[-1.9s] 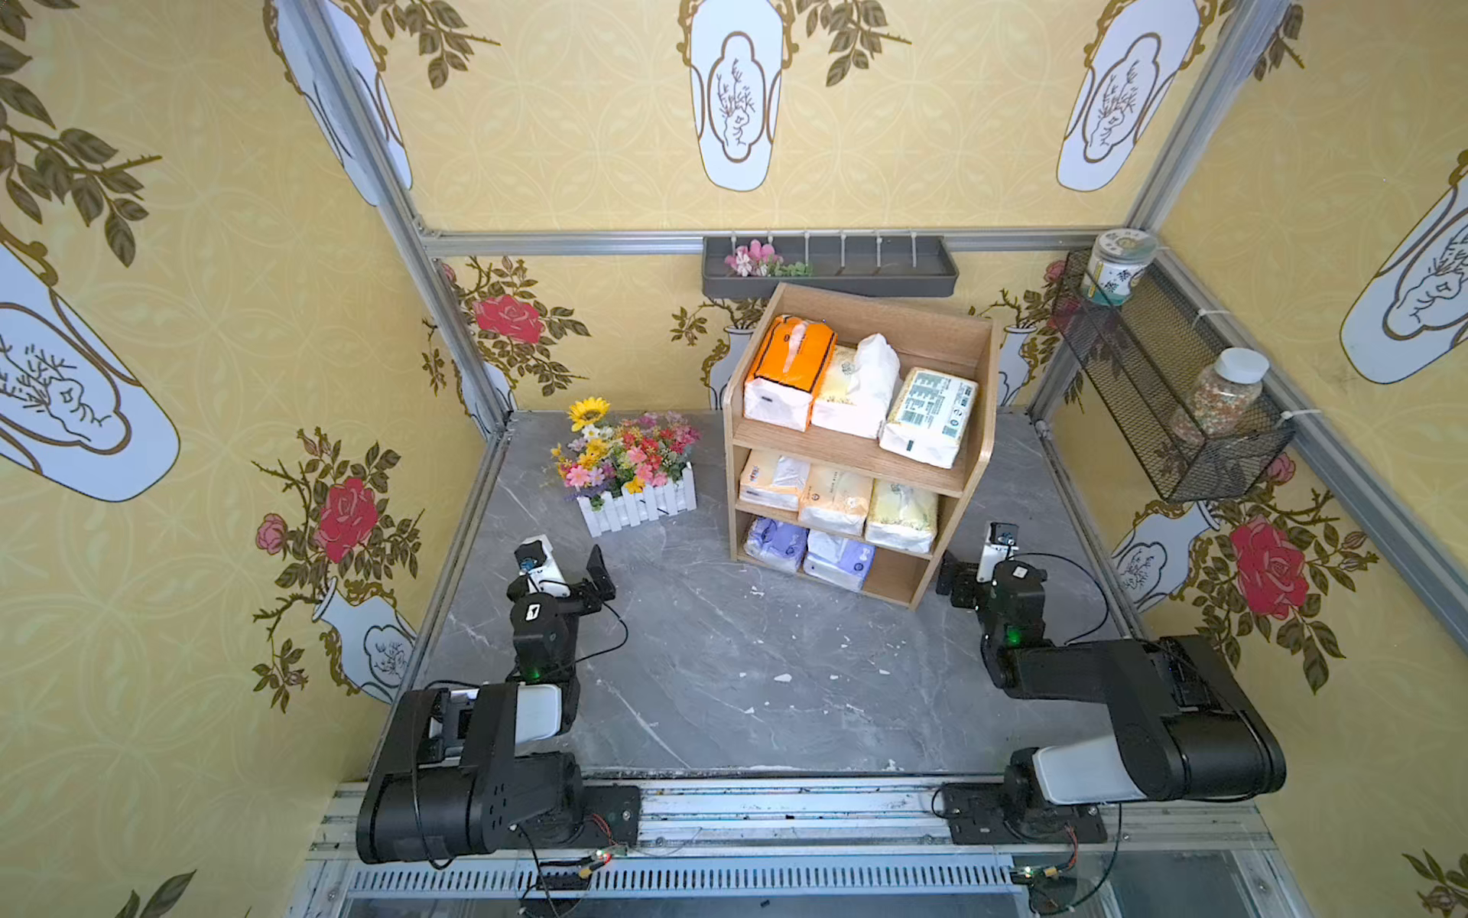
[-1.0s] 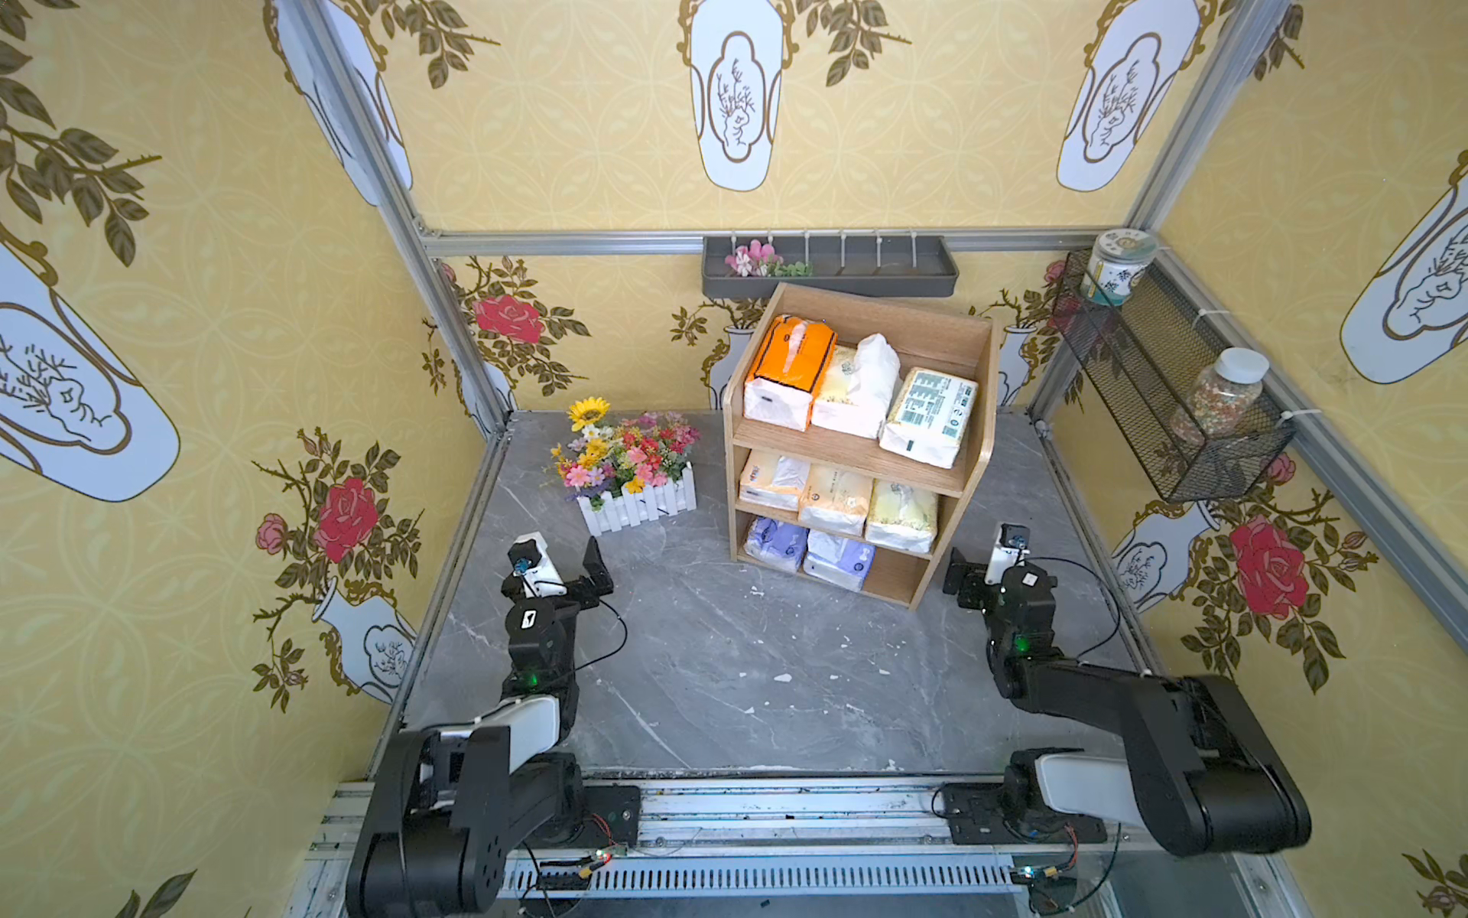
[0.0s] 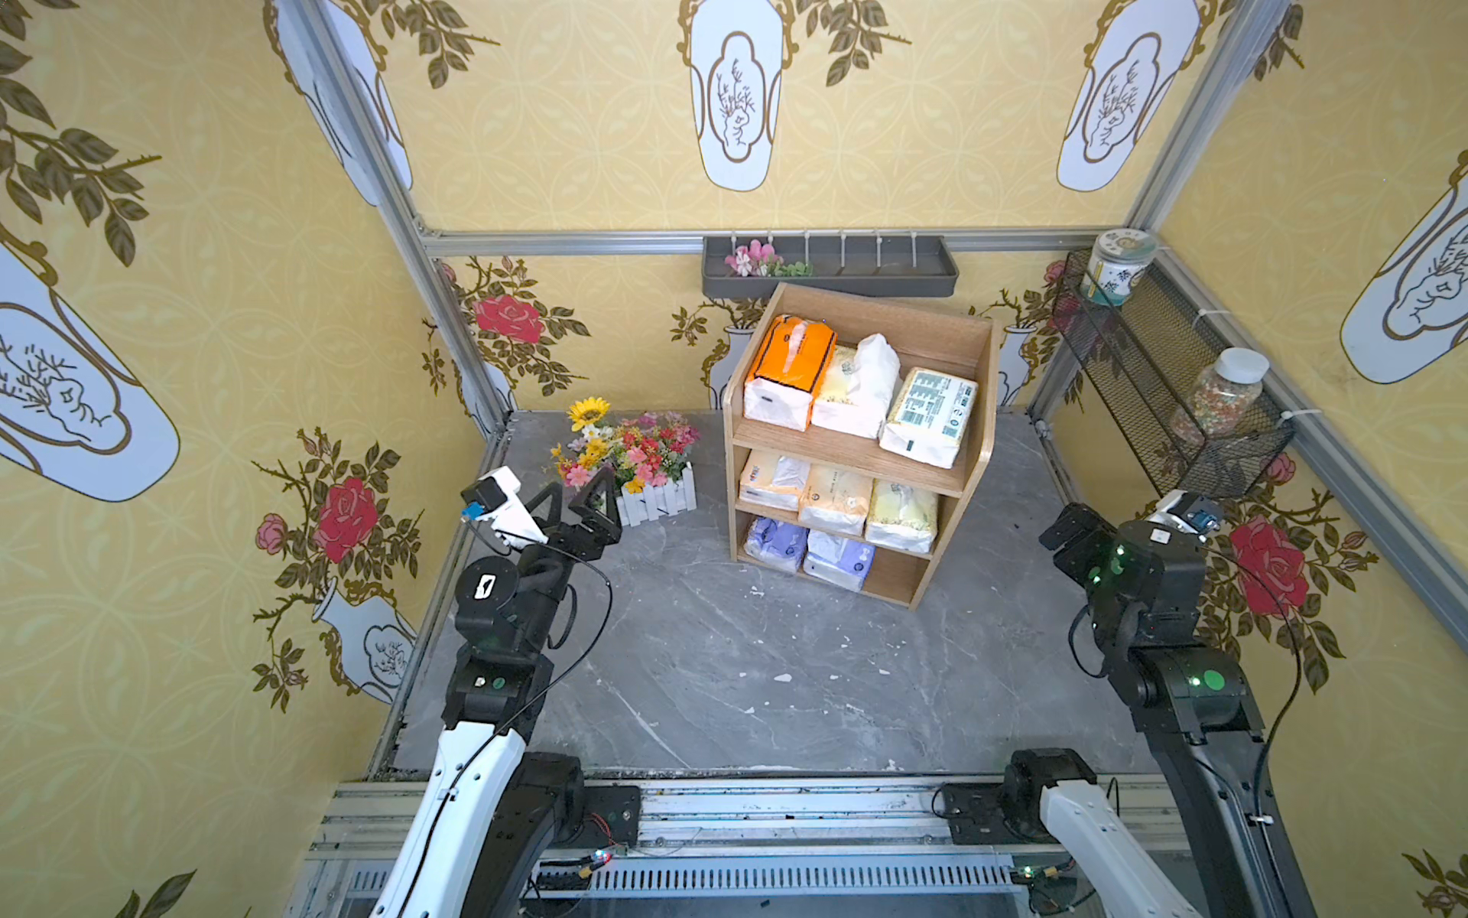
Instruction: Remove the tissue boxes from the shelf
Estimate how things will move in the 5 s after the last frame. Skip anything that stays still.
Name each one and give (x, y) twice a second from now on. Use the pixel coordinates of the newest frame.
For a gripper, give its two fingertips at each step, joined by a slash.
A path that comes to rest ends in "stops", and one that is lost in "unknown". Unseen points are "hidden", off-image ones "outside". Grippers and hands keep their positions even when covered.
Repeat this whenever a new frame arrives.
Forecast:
orange tissue pack: (789, 372) (789, 372) (789, 372) (789, 372) (789, 372) (789, 372) (793, 372) (810, 368) (802, 410) (787, 464) (778, 523)
robot's left gripper: (566, 485)/(615, 472) (706, 451)/(762, 460) (775, 376)/(833, 393) (779, 344)/(837, 365) (784, 366)/(831, 384) (789, 375)/(824, 389) (803, 382)/(807, 384) (809, 378)/(812, 379) (801, 401)/(804, 402) (789, 488)/(792, 490) (775, 552)/(778, 554)
robot's right gripper: (1069, 506)/(1129, 551) (1028, 534)/(1084, 574) (1020, 540)/(1072, 580) (1019, 541)/(1070, 582) (1020, 542)/(1071, 582) (1019, 542)/(1070, 582) (1018, 542)/(1069, 582) (1029, 539)/(1082, 579) (1063, 527)/(1123, 568) (1024, 529)/(1082, 544) (968, 554)/(1001, 553)

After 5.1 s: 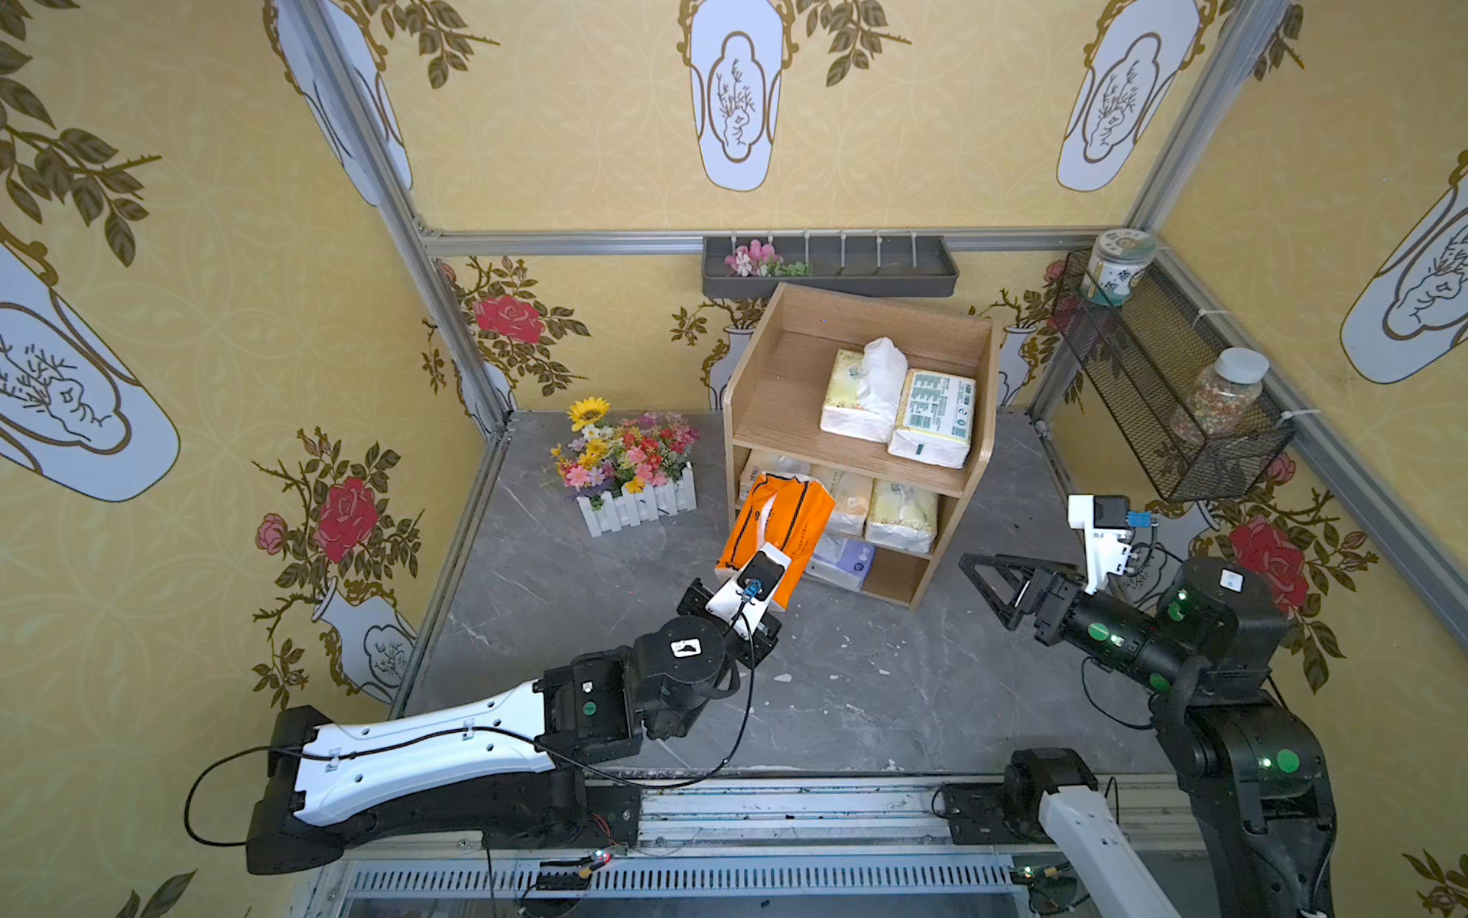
orange tissue pack: (778, 537) (784, 555) (796, 560) (795, 563) (794, 567) (792, 569) (785, 567) (757, 593) (715, 636) (679, 669) (665, 666)
robot's left gripper: (773, 562)/(775, 564) (779, 580)/(781, 581) (796, 585)/(798, 587) (792, 590)/(794, 592) (799, 597)/(801, 599) (803, 601)/(805, 603) (799, 605)/(802, 608) (740, 566)/(801, 622) (637, 531)/(699, 529) (608, 558)/(660, 539) (601, 572)/(651, 549)
robot's right gripper: (963, 559)/(993, 558) (945, 553)/(960, 573) (839, 595)/(870, 604) (800, 572)/(838, 585) (815, 539)/(842, 568) (810, 544)/(830, 569) (799, 549)/(812, 565) (798, 547)/(808, 557) (746, 610)/(763, 615) (677, 639)/(695, 642) (671, 637)/(690, 642)

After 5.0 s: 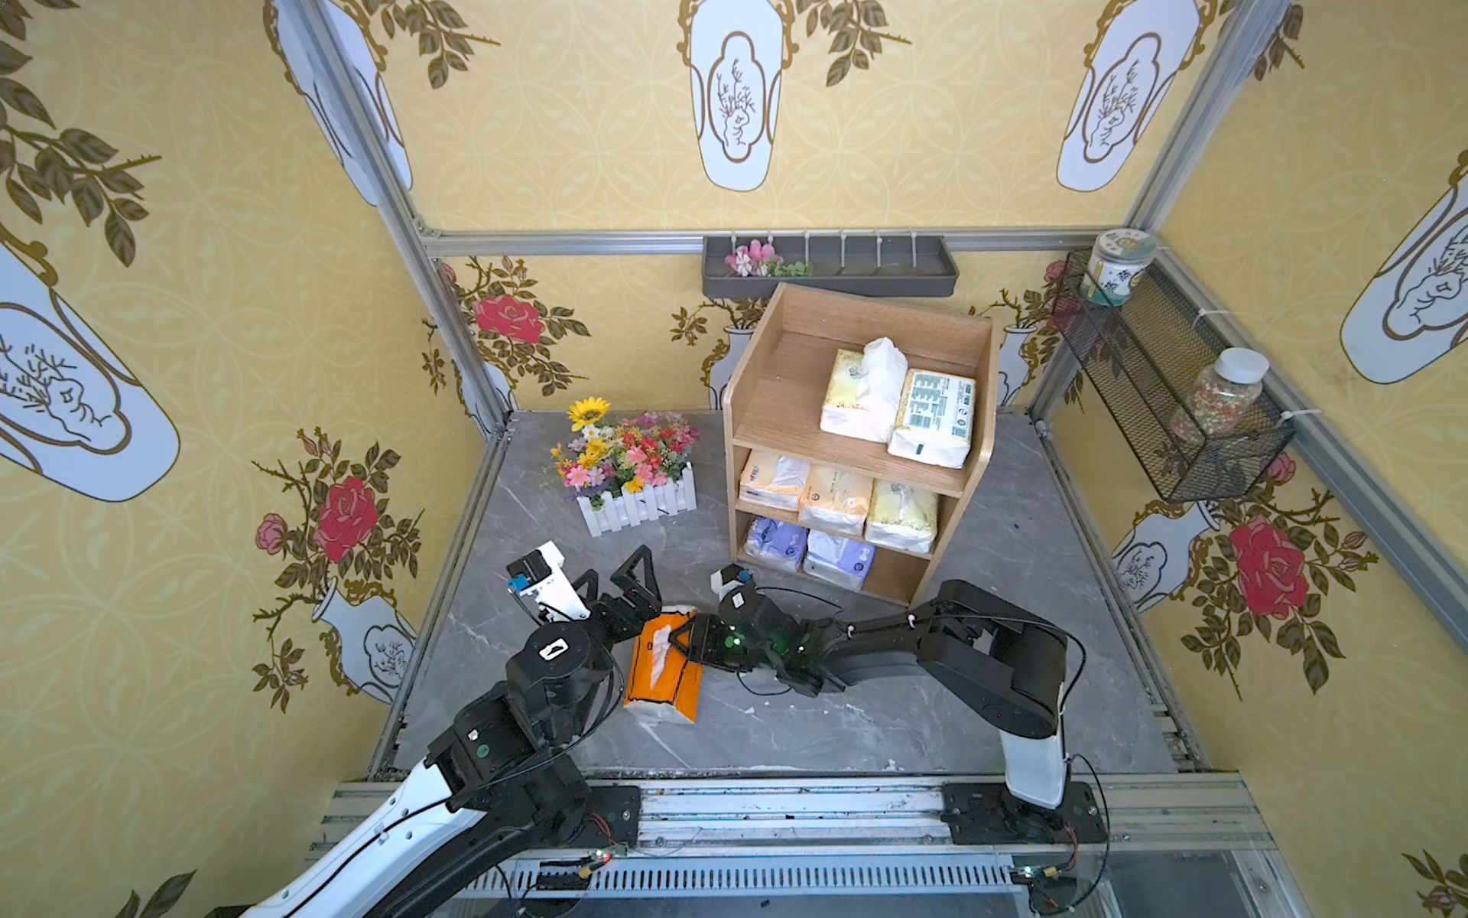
yellow tissue pack with protruding tissue: (862, 395) (862, 395) (862, 395) (862, 395) (862, 395) (862, 395) (862, 395) (862, 395) (867, 393) (854, 408) (830, 434)
robot's left gripper: (601, 572)/(651, 549) (609, 569)/(660, 548) (630, 546)/(683, 531) (664, 511)/(719, 504) (701, 487)/(756, 490) (773, 442)/(836, 458) (801, 377)/(852, 387) (821, 385)/(859, 391) (837, 399)/(854, 401) (831, 401)/(837, 402) (798, 415)/(805, 416)
robot's right gripper: (671, 637)/(690, 642) (691, 631)/(737, 635) (740, 613)/(793, 602) (775, 604)/(823, 580) (835, 614)/(873, 572) (912, 582)/(965, 560) (914, 585)/(968, 566) (917, 589)/(970, 569) (919, 590)/(971, 571) (912, 589)/(966, 569) (902, 586)/(958, 572)

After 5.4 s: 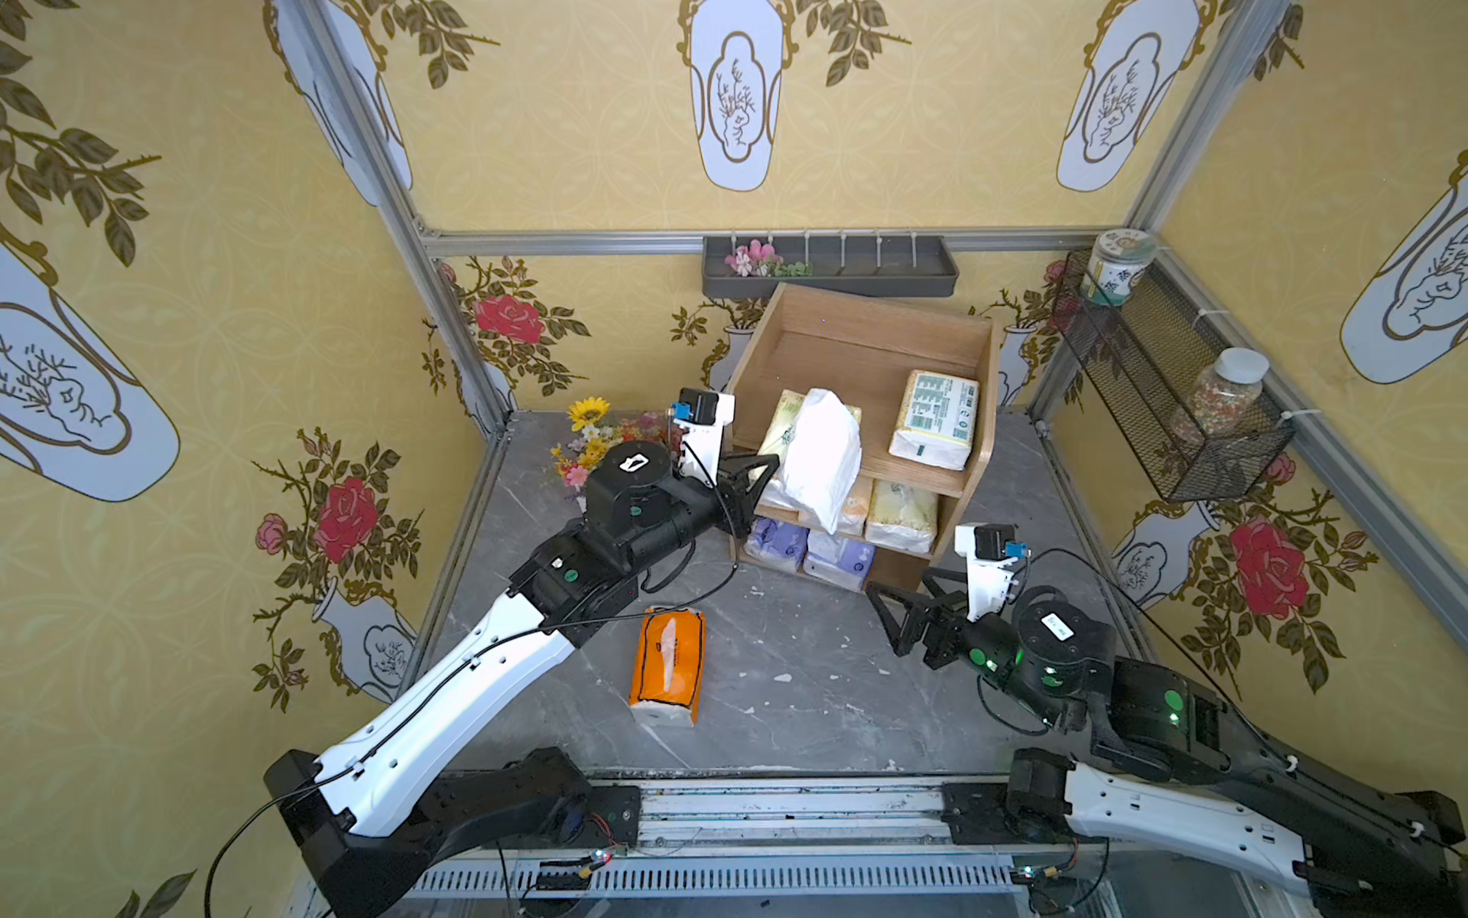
yellow tissue pack with protruding tissue: (810, 454) (810, 510) (810, 525) (808, 526) (804, 529) (798, 533) (794, 565) (792, 615) (789, 640) (766, 657) (739, 674)
robot's left gripper: (774, 459)/(781, 461) (770, 520)/(776, 522) (774, 529)/(780, 531) (774, 530)/(780, 533) (774, 535)/(780, 537) (767, 537)/(777, 541) (722, 525)/(776, 547) (656, 515)/(710, 508) (648, 529)/(696, 514) stops
robot's right gripper: (869, 587)/(919, 572) (833, 574)/(876, 561) (812, 542)/(850, 551) (795, 520)/(820, 540) (787, 515)/(804, 535) (791, 518)/(800, 530) (794, 525)/(802, 533) (788, 599)/(805, 601) (782, 634)/(803, 637) (749, 649)/(769, 653) (725, 671)/(746, 675)

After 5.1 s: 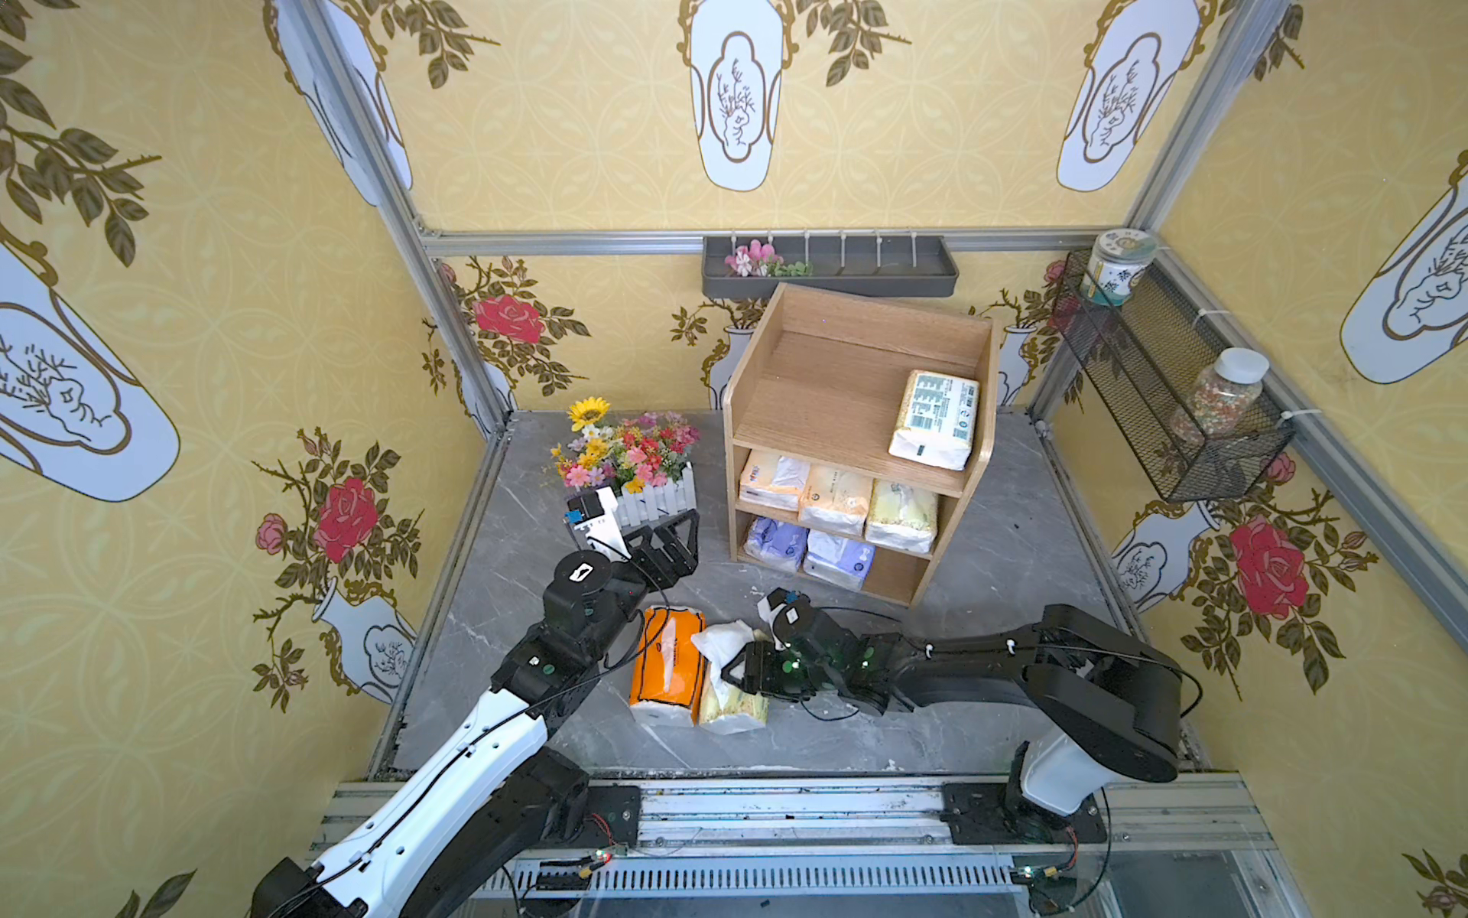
robot's left gripper: (655, 529)/(699, 514) (655, 529)/(699, 515) (663, 529)/(708, 516) (666, 526)/(709, 514) (665, 525)/(706, 513) (666, 526)/(708, 514) (676, 513)/(719, 511) (739, 493)/(783, 511) (793, 486)/(845, 509) (815, 453)/(876, 470) (868, 409)/(922, 421)
robot's right gripper: (723, 672)/(747, 677) (721, 662)/(765, 670) (749, 652)/(802, 651) (760, 674)/(802, 665) (743, 699)/(778, 695) (727, 677)/(757, 676) (759, 660)/(807, 649) (830, 633)/(877, 612) (901, 616)/(951, 608) (945, 596)/(996, 588) (943, 587)/(993, 576)

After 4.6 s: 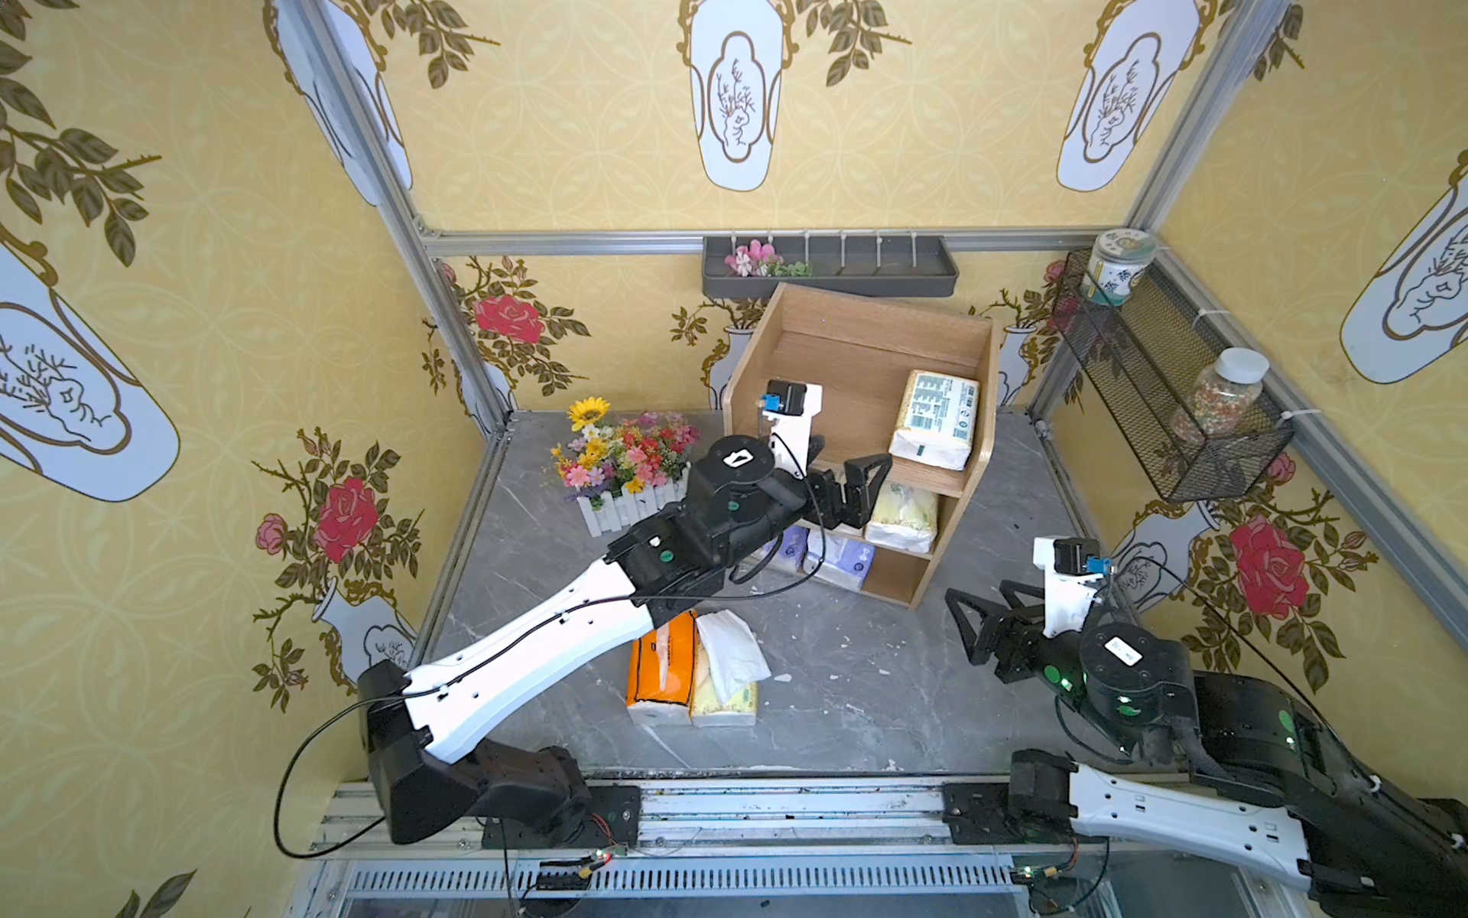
white tissue pack with green print: (934, 418) (934, 418) (934, 418) (934, 416) (937, 412) (924, 418) (888, 431) (855, 445) (819, 475) (777, 530) (768, 551)
robot's left gripper: (827, 442)/(891, 459) (872, 408)/(922, 419) (896, 410)/(942, 419) (905, 413)/(940, 420) (913, 410)/(928, 412) (894, 412)/(905, 414) (857, 429)/(867, 431) (825, 443)/(836, 445) (791, 463)/(802, 466) (745, 532)/(755, 535) (743, 550)/(752, 553)
robot's right gripper: (948, 594)/(999, 585) (943, 586)/(993, 574) (951, 588)/(1000, 577) (947, 589)/(997, 578) (945, 589)/(995, 578) (942, 591)/(992, 579) (917, 594)/(970, 581) (881, 593)/(935, 581) (878, 588)/(932, 578) (839, 605)/(891, 596) (791, 599)/(833, 600)

